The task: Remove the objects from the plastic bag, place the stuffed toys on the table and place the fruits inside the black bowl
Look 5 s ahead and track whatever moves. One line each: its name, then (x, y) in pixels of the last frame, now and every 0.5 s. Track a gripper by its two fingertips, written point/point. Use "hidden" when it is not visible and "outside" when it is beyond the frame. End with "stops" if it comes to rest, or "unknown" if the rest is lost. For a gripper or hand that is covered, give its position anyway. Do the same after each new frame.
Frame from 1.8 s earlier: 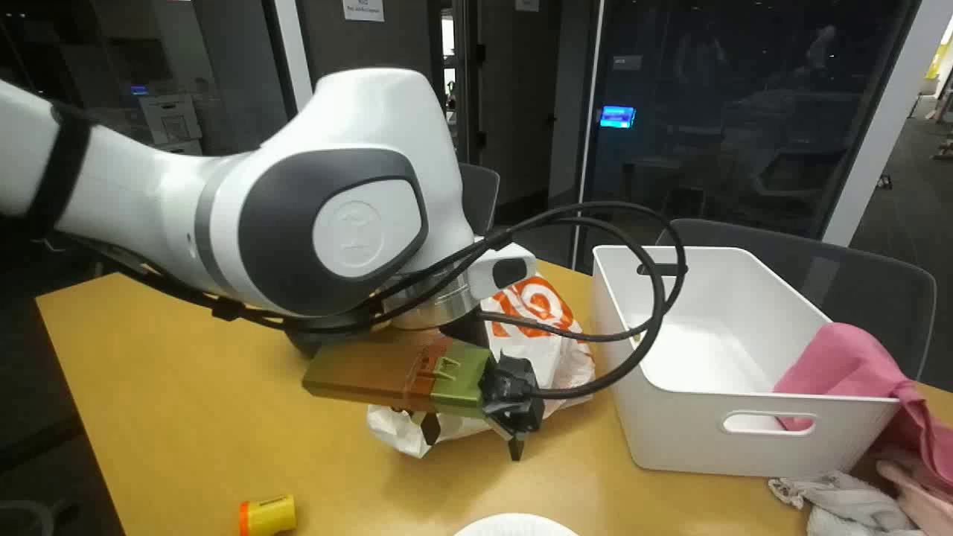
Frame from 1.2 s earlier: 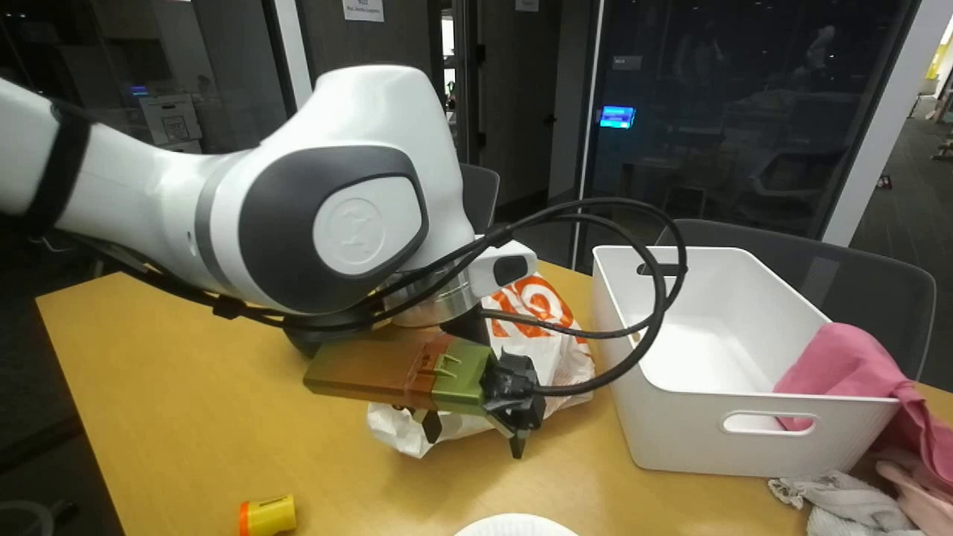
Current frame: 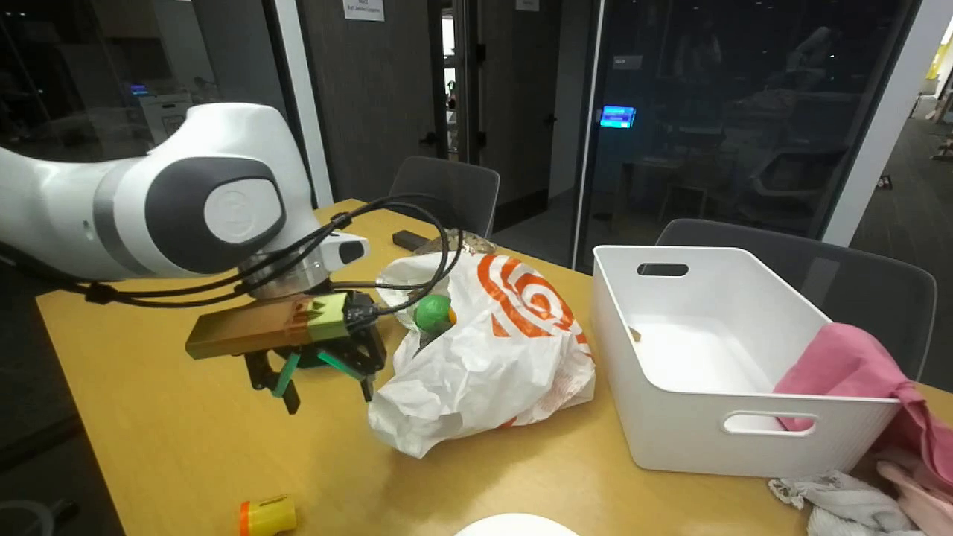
red plush radish with green leaves: hidden hidden hidden hidden hidden (441, 367) (434, 369) (404, 376) (373, 382) (279, 439) (233, 491)
gripper: (368, 396)/(299, 408) (349, 339)/(287, 354) (383, 325)/(335, 330) (431, 324)/(390, 316) (461, 366)/(422, 353) (478, 373)/(445, 363) (485, 382)/(474, 379) (442, 383)/(437, 381) (373, 372)/(367, 369) (276, 437)/(268, 434) (218, 510)/(176, 499)

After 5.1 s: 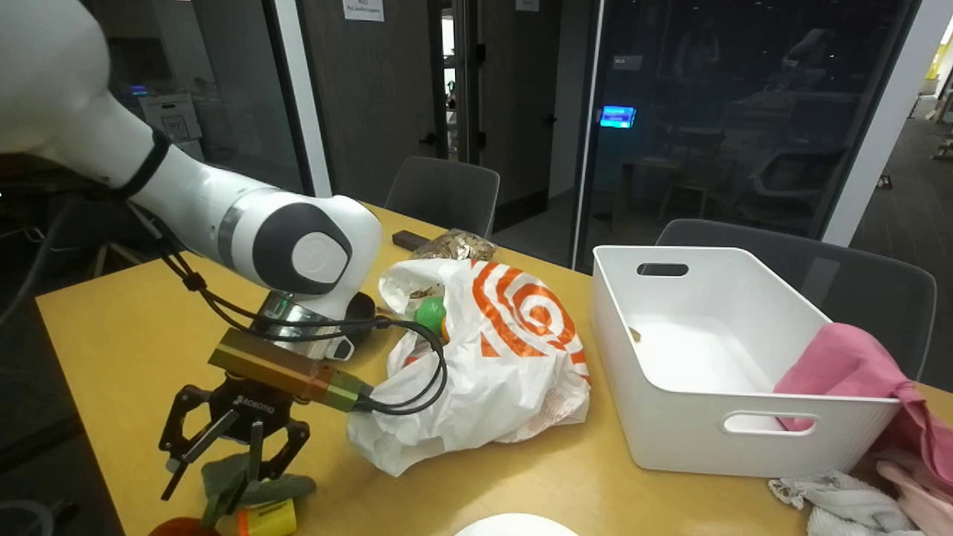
gripper: (228, 511)/(171, 498) (262, 464)/(174, 466) (282, 388)/(209, 406) (325, 331)/(267, 358) (335, 328)/(279, 354) (347, 309)/(296, 331) (388, 297)/(340, 306) (419, 299)/(376, 296) (436, 309)/(402, 300) (447, 318)/(417, 307) (470, 325)/(443, 313)

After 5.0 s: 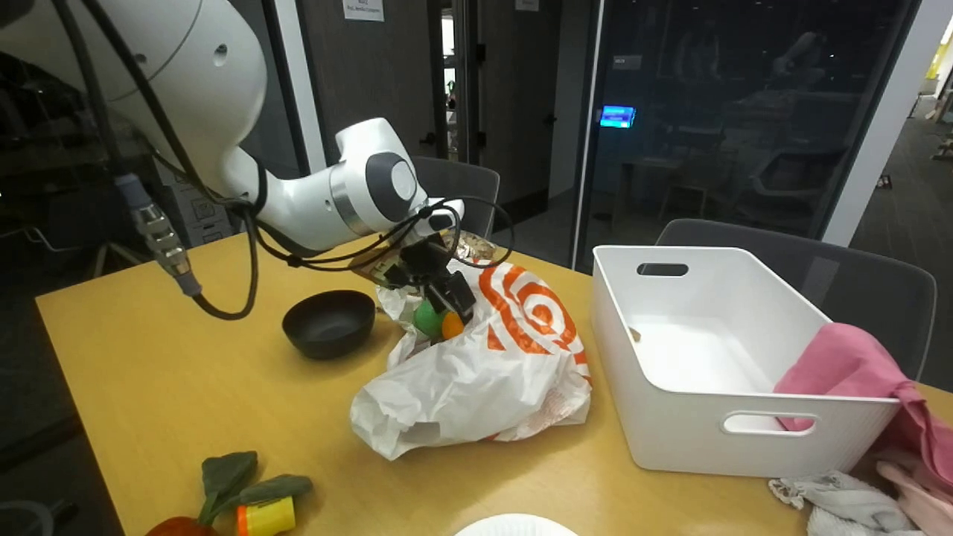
orange fruit: (453, 325) (454, 325) (456, 325) (415, 311) (346, 304) (324, 306) (302, 308) (307, 312) (325, 324) stops
gripper: (470, 325)/(443, 313) (473, 341)/(446, 329) (475, 335)/(450, 326) (438, 318)/(405, 313) (363, 314)/(323, 314) (323, 321)/(279, 330) (316, 307)/(273, 322) (330, 308)/(292, 327) (340, 310)/(296, 331) (344, 273)/(300, 291) (387, 254)/(342, 264)

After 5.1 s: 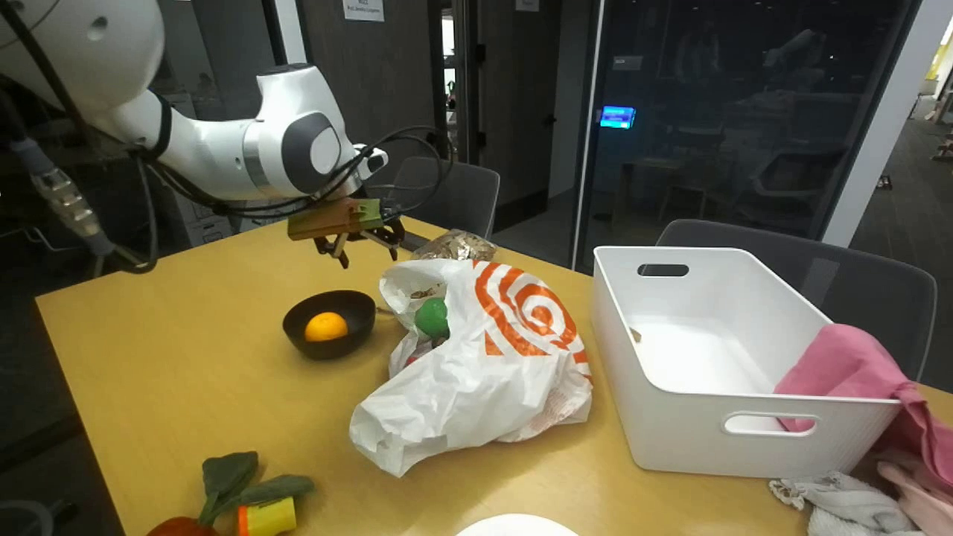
green fruit: (433, 316) (433, 316) (433, 316) (433, 316) (436, 319) (438, 317) (436, 295) (385, 282) (366, 292) (356, 307) (345, 322)
gripper: (393, 257)/(348, 265) (415, 287)/(373, 285) (431, 288)/(396, 279) (456, 302)/(425, 291) (460, 322)/(430, 309) (457, 326)/(432, 314) (455, 294)/(426, 289) (408, 276)/(372, 278) (352, 293)/(310, 300) (345, 304)/(304, 318) (349, 290)/(303, 309)

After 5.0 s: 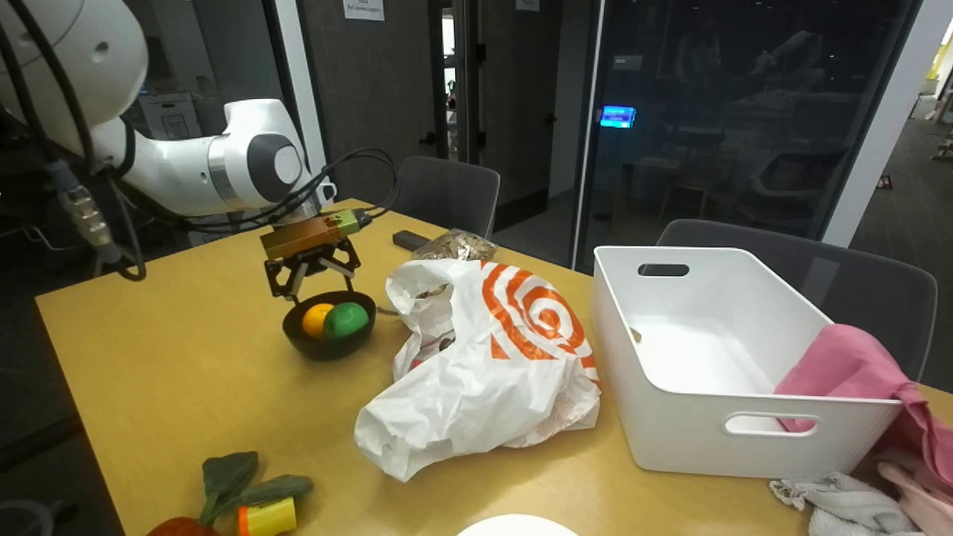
white plastic bag with red logo: (482, 365) (482, 365) (482, 365) (482, 365) (485, 363) (492, 359) (492, 356) (484, 350) (479, 344) (475, 345) (472, 349)
brown stuffed animal: (474, 353) (474, 353) (474, 353) (474, 353) (474, 353) (480, 353) (480, 350) (470, 340) (448, 315) (410, 302) (360, 314)
gripper: (349, 290)/(303, 309) (376, 249)/(328, 260) (415, 286)/(369, 284) (448, 310)/(411, 297) (475, 331)/(445, 312) (510, 352)/(478, 338) (502, 362)/(479, 352) (491, 353)/(485, 351) (466, 313)/(462, 311) (421, 308)/(416, 307) (374, 295)/(367, 295)

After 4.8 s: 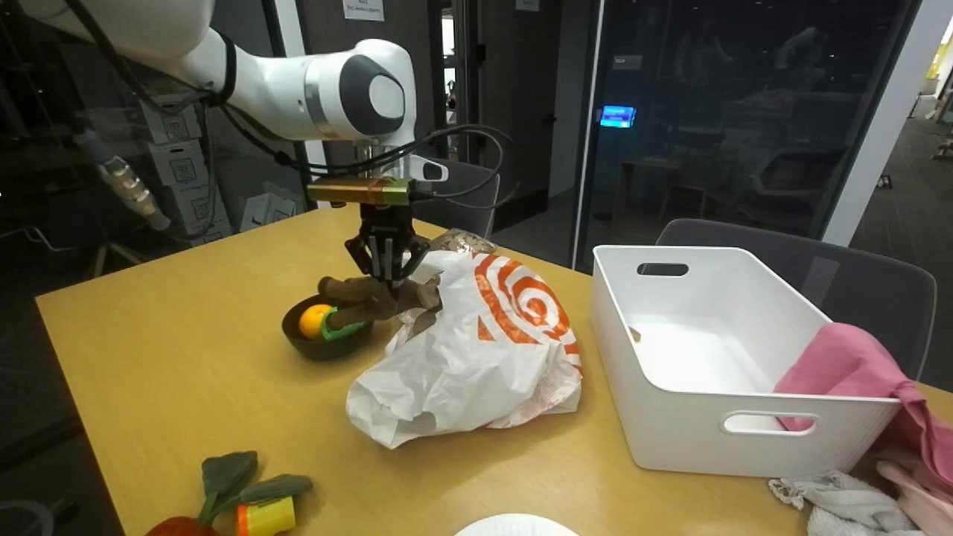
brown stuffed animal: (381, 301) (328, 334) (274, 368) (262, 394) (275, 415) (283, 426) stops
gripper: (394, 304)/(389, 303) (336, 285)/(329, 284) (285, 349)/(277, 349) (257, 404)/(249, 403) (306, 389)/(268, 388) (351, 331)/(289, 337) (396, 328)/(346, 350) (444, 320)/(408, 351) (451, 343)/(416, 374) (439, 353)/(404, 385) (415, 353)/(383, 382)

